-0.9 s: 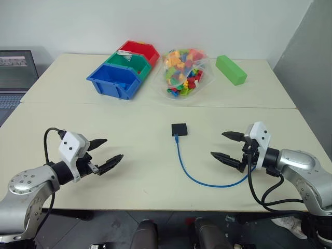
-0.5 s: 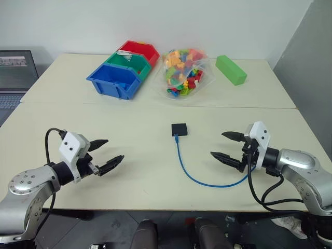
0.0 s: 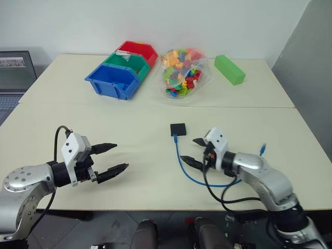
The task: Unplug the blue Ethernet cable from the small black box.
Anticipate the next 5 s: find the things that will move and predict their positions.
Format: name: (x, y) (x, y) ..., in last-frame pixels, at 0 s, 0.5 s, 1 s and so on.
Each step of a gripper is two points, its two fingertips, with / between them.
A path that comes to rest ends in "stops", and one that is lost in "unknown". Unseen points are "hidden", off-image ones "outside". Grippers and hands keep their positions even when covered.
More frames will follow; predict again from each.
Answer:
small black box: (179, 130) (179, 130) (177, 127) (171, 128) (154, 137) (149, 138) (148, 139) (150, 141) (154, 145) stops
blue Ethernet cable: (218, 170) (218, 170) (217, 168) (219, 169) (226, 163) (227, 159) (227, 158) (228, 160) (229, 163) stops
left gripper: (117, 145)/(129, 164) (118, 144)/(128, 164) (117, 143)/(128, 162) (118, 143)/(129, 161) (139, 132)/(142, 140) (146, 133)/(149, 138) (150, 136)/(153, 139) (153, 138)/(155, 141) (157, 142)/(158, 146) stops
right gripper: (192, 140)/(179, 156) (179, 143)/(164, 155) (175, 140)/(162, 146) (176, 136)/(173, 139) (168, 142)/(167, 139) (166, 143)/(165, 139) (165, 145)/(164, 139) (167, 151)/(165, 143) (168, 145)/(165, 154) (168, 146)/(165, 155) (168, 148)/(165, 154)

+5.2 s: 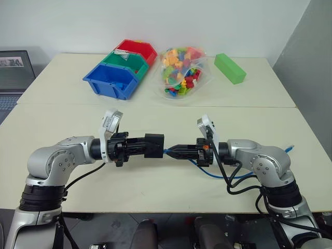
small black box: (154, 146) (155, 147) (155, 148) (155, 147) (156, 147) (155, 147) (152, 145) (149, 143) (144, 133) (126, 115) (116, 118)
blue Ethernet cable: (229, 165) (229, 165) (229, 167) (230, 167) (229, 167) (231, 167) (242, 164) (253, 162) (260, 159) (262, 160) (265, 160)
left gripper: (157, 144)/(158, 147) (157, 145)/(158, 148) (157, 145)/(158, 149) (158, 145)/(159, 148) (159, 145)/(160, 148) (158, 145)/(159, 148) (155, 143)/(156, 146) (152, 140)/(154, 144) (146, 130)/(149, 134) (127, 111)/(131, 114) (115, 114)/(120, 117)
right gripper: (168, 149)/(165, 153) (168, 151)/(166, 154) (169, 148)/(168, 154) (168, 150)/(166, 155) (168, 150)/(165, 156) (172, 149)/(169, 152) (191, 138)/(188, 141) (209, 128)/(207, 130) (214, 121)/(210, 126) (193, 118)/(185, 132) (181, 121)/(173, 137)

